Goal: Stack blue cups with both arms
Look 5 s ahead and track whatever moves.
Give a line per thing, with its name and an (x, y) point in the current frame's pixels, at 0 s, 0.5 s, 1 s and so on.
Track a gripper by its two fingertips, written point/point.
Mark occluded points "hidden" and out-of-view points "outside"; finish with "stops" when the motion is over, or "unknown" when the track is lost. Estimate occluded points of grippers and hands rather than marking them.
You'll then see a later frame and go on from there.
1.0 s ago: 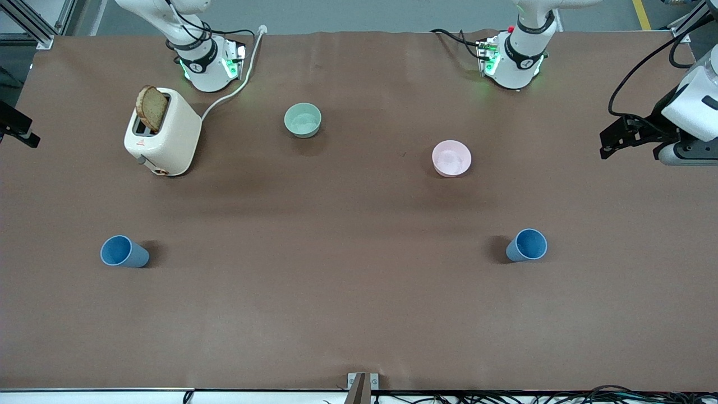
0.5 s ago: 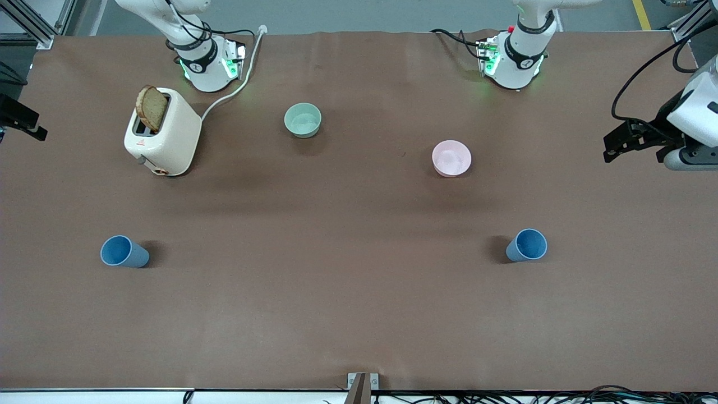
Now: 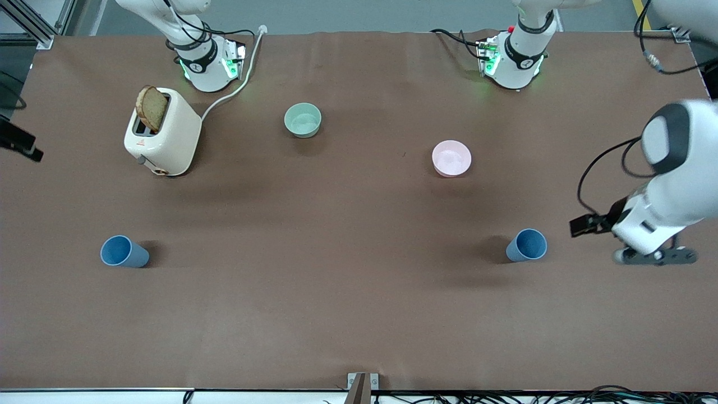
blue cup: (526, 246) (526, 246) (517, 246) (461, 236) (378, 217) (345, 210) stops
blue cup: (125, 251) (125, 251) (125, 251) (125, 251) (119, 251) (103, 244) (145, 224) (207, 212) (270, 203) (324, 204) (346, 205)
robot's left gripper: (574, 234)/(613, 233) (533, 251)/(562, 252) (528, 245)/(538, 245) (482, 248)/(483, 248) (378, 212)/(380, 211) (355, 206)/(357, 206) (354, 223)/(377, 219) (479, 233)/(519, 224) (563, 192)/(609, 186) (603, 149)/(654, 147) (588, 150)/(637, 150)
robot's right gripper: outside/(40, 157) (15, 223)/(56, 226) (69, 252)/(100, 254) (97, 251)/(116, 252) (106, 254)/(107, 254) (82, 244)/(83, 244) (130, 222)/(132, 222) (195, 210)/(196, 210) (264, 196)/(265, 196) (331, 192)/(333, 193) (331, 198)/(333, 199)

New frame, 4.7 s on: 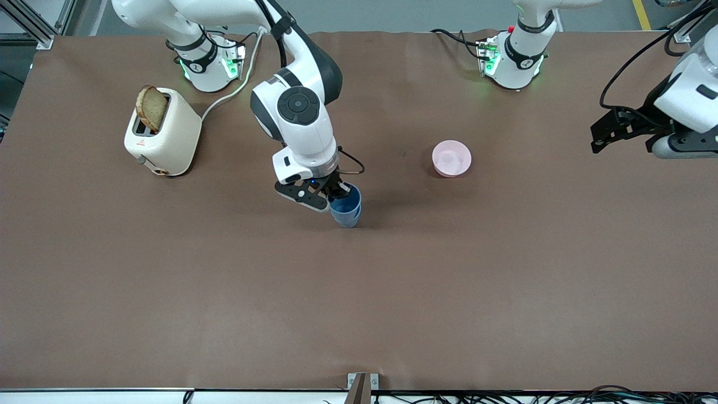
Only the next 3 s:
robot's left gripper: (595, 149)/(645, 148) (588, 147)/(636, 147) (581, 144)/(629, 145) (596, 146)/(643, 144) (597, 146)/(644, 144) (598, 146)/(645, 144) (605, 146)/(652, 143)
robot's right gripper: (331, 197)/(333, 197) (333, 197)/(334, 198) (328, 195)/(339, 200) (272, 205)/(306, 213) (141, 203)/(177, 208) (45, 177)/(84, 182) (7, 131)/(54, 136)

